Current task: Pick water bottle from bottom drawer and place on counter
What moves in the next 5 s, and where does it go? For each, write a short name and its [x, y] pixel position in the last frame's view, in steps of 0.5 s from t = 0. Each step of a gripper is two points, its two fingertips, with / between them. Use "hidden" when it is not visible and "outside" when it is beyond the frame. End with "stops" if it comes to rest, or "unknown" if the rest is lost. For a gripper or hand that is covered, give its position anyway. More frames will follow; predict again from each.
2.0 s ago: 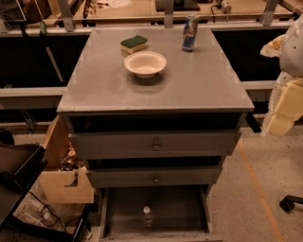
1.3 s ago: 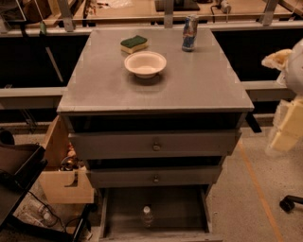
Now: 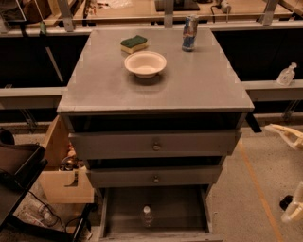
robot gripper: [266, 128]/[283, 219] [264, 133]/[277, 223] [256, 153]/[264, 237] [235, 173]/[239, 240] [216, 188]/[220, 240] [209, 191]/[214, 240] [203, 194]/[207, 240] [192, 197]/[195, 240] [187, 196]/[189, 240] [182, 196]/[184, 240] [175, 194]/[177, 239]

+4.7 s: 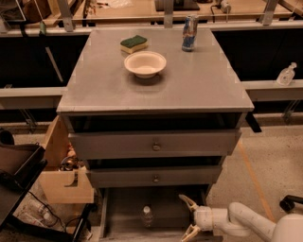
robot gripper: [180, 196]/[182, 240] [173, 194]/[174, 238] [166, 191]/[167, 235] [160, 190]/[160, 233] [155, 191]/[156, 234] [151, 192]/[152, 235] [146, 199]/[146, 231] [142, 206]/[141, 226] [141, 209]/[141, 223] [142, 210]/[142, 224] [144, 211]/[143, 225]

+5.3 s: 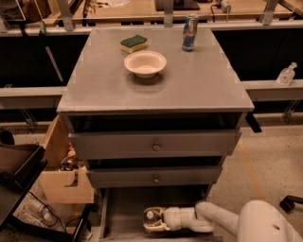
clear plastic water bottle: [151, 220] [160, 220] [173, 220] [184, 216] [189, 212] [192, 205] [200, 186] [212, 153] [226, 118] [228, 111] [238, 85]
robot gripper: [144, 211]/[144, 225] [154, 211]/[153, 226] [167, 209]/[165, 226] [178, 203]/[174, 222] [182, 199]/[179, 217] [186, 191]/[182, 210] [195, 170]/[189, 187] [208, 135]/[201, 151] [221, 99]/[214, 113] [223, 91]/[216, 107] [236, 66]/[227, 80]

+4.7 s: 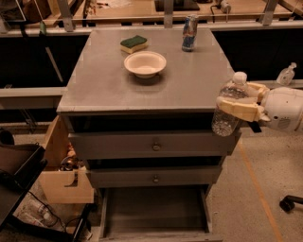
clear plastic water bottle: [230, 105] [243, 75] [242, 60] [236, 52] [229, 44] [236, 33] [239, 33] [240, 38] [238, 45] [235, 50] [231, 51]
robot gripper: [226, 85]/[218, 101] [240, 57]/[231, 70] [240, 43]/[232, 53] [233, 37]/[226, 44] [226, 31]/[221, 34] [232, 21]/[227, 24] [234, 21]/[229, 25] [235, 26]/[230, 30] [233, 32]/[229, 37] [231, 36]/[226, 41] [227, 37]/[223, 43]

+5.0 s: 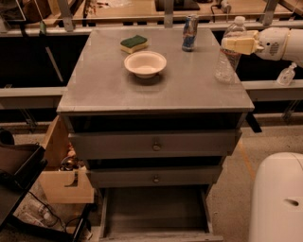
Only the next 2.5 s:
clear plastic water bottle: [231, 51] [228, 51] [225, 51] stops
robot gripper: [227, 37]/[223, 43] [224, 38]/[219, 44] [221, 39]/[216, 45] [219, 40]/[214, 46] stops

